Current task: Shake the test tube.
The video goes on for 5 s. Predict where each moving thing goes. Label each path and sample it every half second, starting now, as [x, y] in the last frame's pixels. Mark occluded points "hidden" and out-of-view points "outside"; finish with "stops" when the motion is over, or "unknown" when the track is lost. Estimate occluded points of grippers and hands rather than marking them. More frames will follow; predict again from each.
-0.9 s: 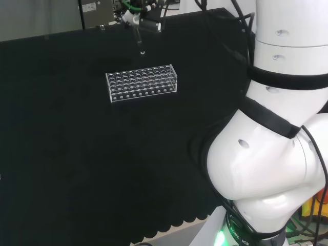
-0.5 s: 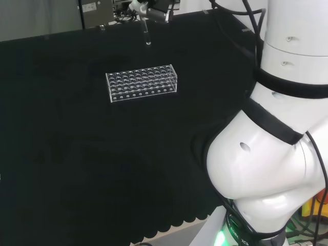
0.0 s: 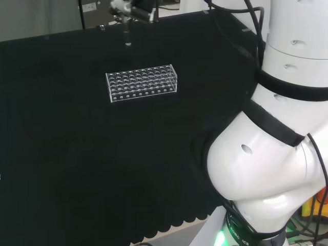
clear test tube: [126, 28] [98, 26] [139, 24] [180, 21] [216, 18] [198, 9] [138, 14] [153, 18] [169, 21] [184, 24] [187, 23]
robot's hand: [112, 14] [84, 12] [121, 13] [175, 8] [208, 4] outside outside [117, 13] [140, 12] [174, 11] [178, 9]

